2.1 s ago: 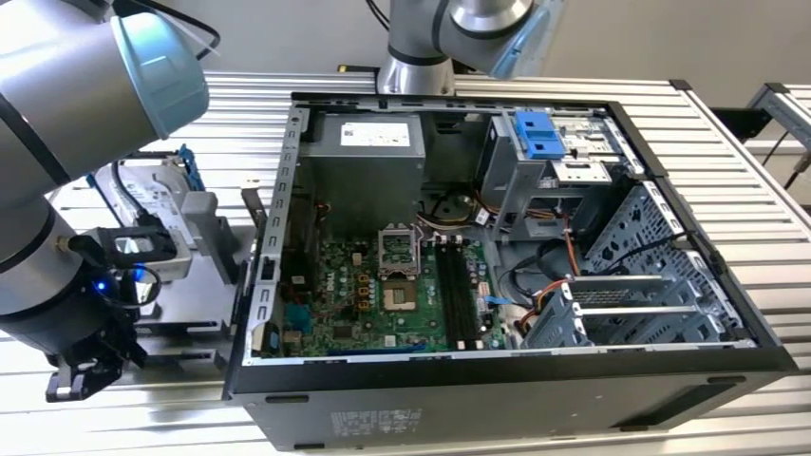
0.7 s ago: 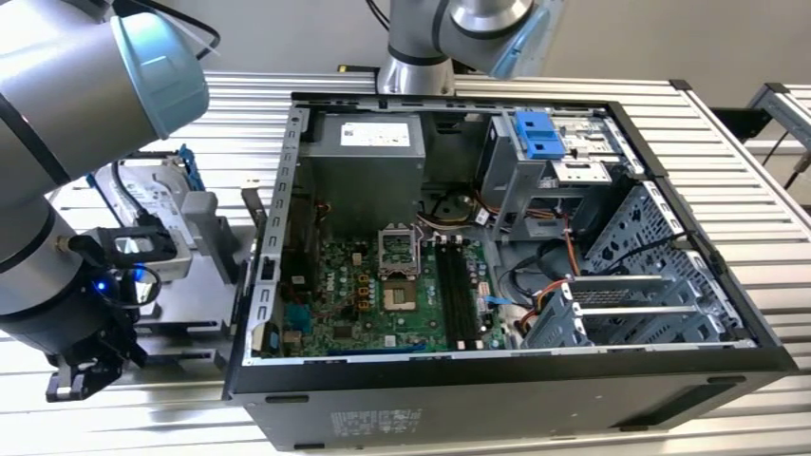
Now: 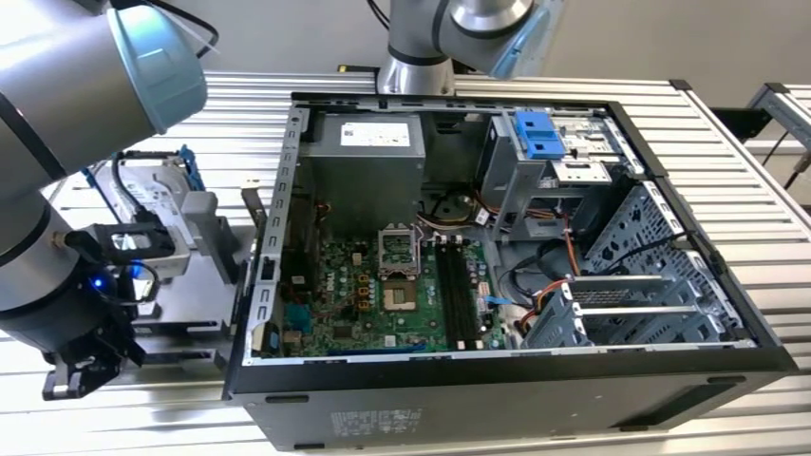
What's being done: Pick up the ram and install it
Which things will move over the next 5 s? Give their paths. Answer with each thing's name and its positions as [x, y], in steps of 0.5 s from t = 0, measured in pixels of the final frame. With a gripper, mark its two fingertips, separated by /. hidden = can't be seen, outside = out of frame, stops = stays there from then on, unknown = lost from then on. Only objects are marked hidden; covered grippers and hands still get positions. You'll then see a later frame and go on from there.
RAM stick: [142, 358] [136, 356] [130, 351] [124, 346] [120, 342] [116, 337] [110, 330] [103, 322] [90, 308] [77, 294] [63, 278]
gripper: [126, 370]/[126, 370] [123, 368]/[123, 368] [118, 363]/[118, 363] [113, 359]/[113, 359] [107, 355]/[107, 355] [103, 351]/[103, 351] [94, 345]/[94, 345] [81, 334]/[81, 334] [66, 322]/[66, 322] [49, 309]/[49, 309] [30, 294]/[30, 294]

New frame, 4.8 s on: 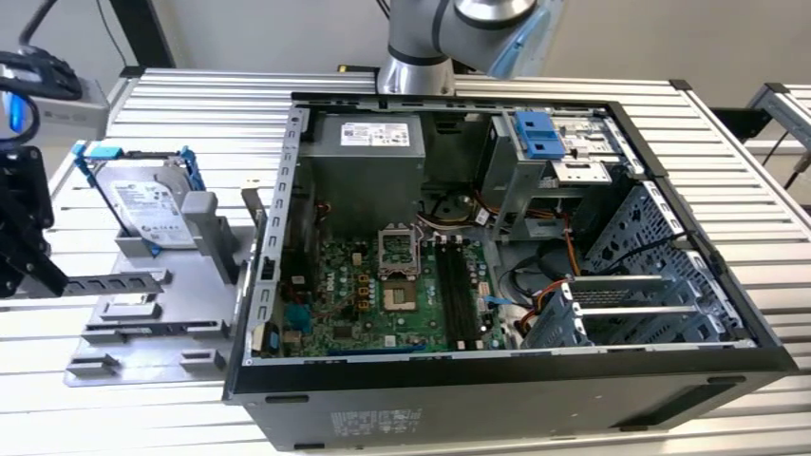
RAM stick: [70, 285] [53, 268] [38, 254] [26, 244] [14, 233] [20, 228] [39, 226] [57, 224] [76, 222] [103, 221] [135, 219]
gripper: [38, 300]/[38, 300] [17, 284]/[17, 284] outside outside outside outside outside [3, 237]/[3, 237] [39, 234]/[39, 234] [76, 232]/[76, 232] [112, 229]/[112, 229]

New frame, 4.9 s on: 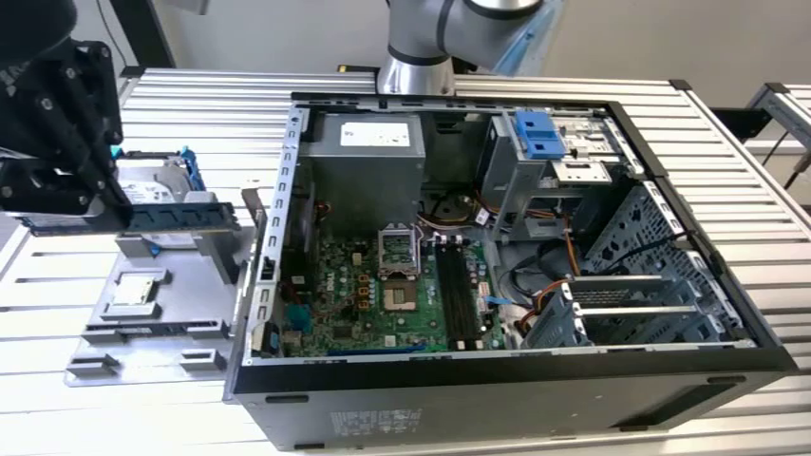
RAM stick: [128, 219] [162, 217] [195, 215] [227, 213] [258, 211] [290, 209] [319, 207] [345, 204] [369, 202] [391, 201] [414, 199]
gripper: [105, 230]/[105, 230] [141, 227]/[141, 227] [177, 224]/[177, 224] [211, 221]/[211, 221] [244, 218]/[244, 218] [276, 215]/[276, 215] [307, 213]/[307, 213] [333, 211]/[333, 211] [356, 208]/[356, 208] [378, 206]/[378, 206] [403, 204]/[403, 204]

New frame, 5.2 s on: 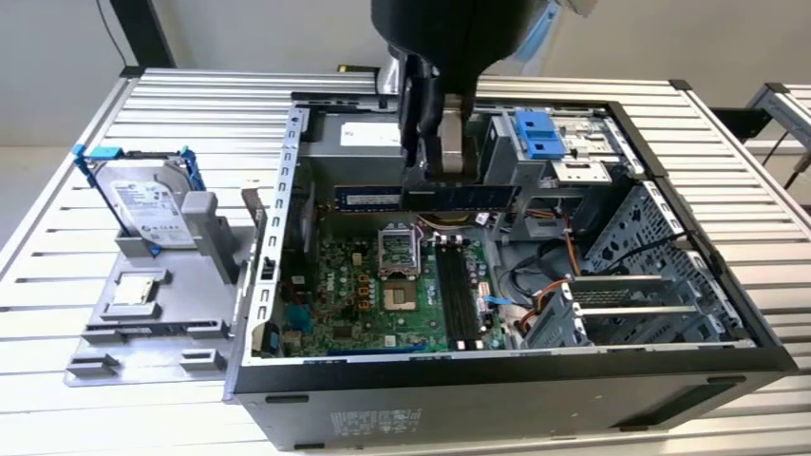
RAM stick: [426, 199] [454, 196] [476, 195] [498, 193] [520, 191] [537, 190] [549, 189] [555, 188] stops
gripper: [414, 203]/[414, 203] [441, 201]/[441, 201] [463, 199]/[463, 199] [484, 195]/[484, 195] [509, 194]/[509, 194] [527, 193]/[527, 193] [539, 191]/[539, 191] [545, 190]/[545, 190] stops

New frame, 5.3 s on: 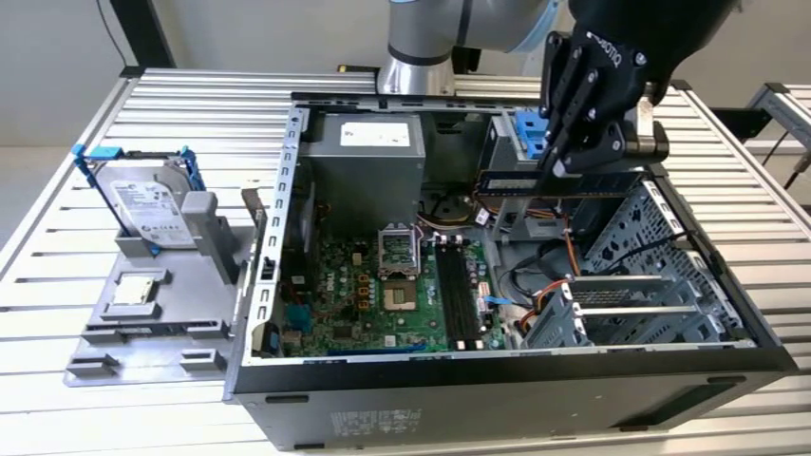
RAM stick: [558, 184] [555, 177] [553, 170] [551, 164] [548, 159] [546, 153] [544, 149] [542, 146] [540, 142] stops
gripper: [545, 185]/[545, 185] [541, 178]/[541, 178] [538, 171]/[538, 171] [534, 163]/[534, 163] [532, 159]/[532, 159] [530, 155]/[530, 155] [529, 152]/[529, 152] [527, 148]/[527, 148] [526, 145]/[526, 145] stops

